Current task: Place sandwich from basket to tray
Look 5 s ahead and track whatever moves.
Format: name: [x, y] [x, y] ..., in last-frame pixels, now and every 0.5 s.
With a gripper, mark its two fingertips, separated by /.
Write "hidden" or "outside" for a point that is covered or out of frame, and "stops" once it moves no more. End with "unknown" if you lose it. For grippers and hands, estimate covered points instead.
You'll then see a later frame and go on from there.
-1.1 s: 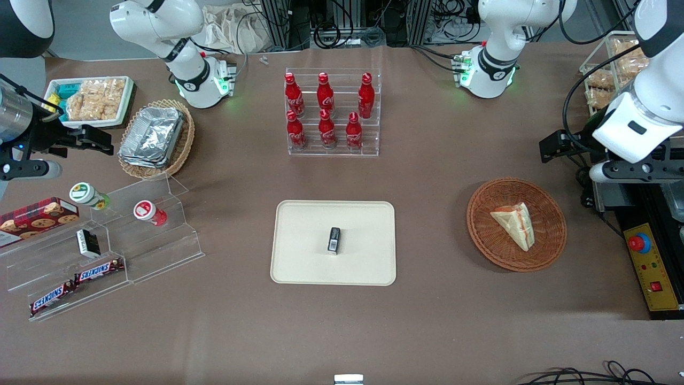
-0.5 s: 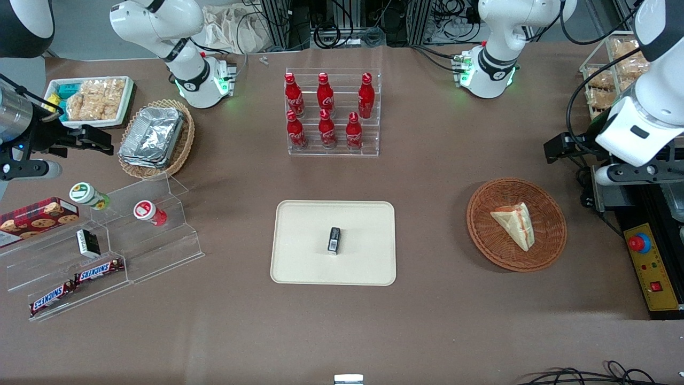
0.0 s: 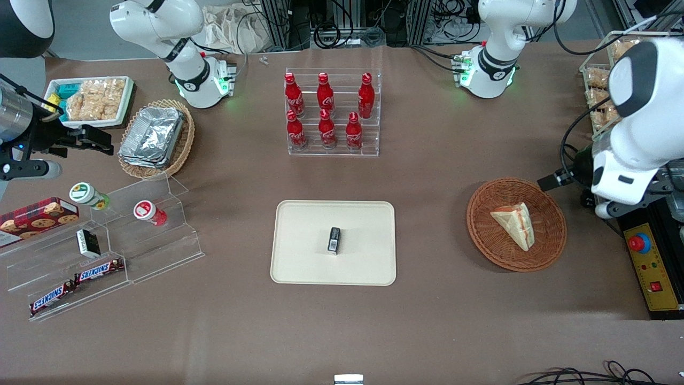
triangular wrapped sandwich: [515, 224] [515, 224] [515, 224] [516, 217] [470, 210] [405, 217] [391, 233] [383, 240] stops
gripper: [543, 193]/[576, 177] [523, 214]/[547, 195] [513, 225]/[533, 208] [522, 225]/[529, 219] [468, 197]/[475, 195] [390, 207]/[397, 207] [385, 226]/[391, 226] [373, 237]/[398, 237] [411, 227]/[445, 222] [491, 187]/[530, 184] [548, 150]/[592, 149]

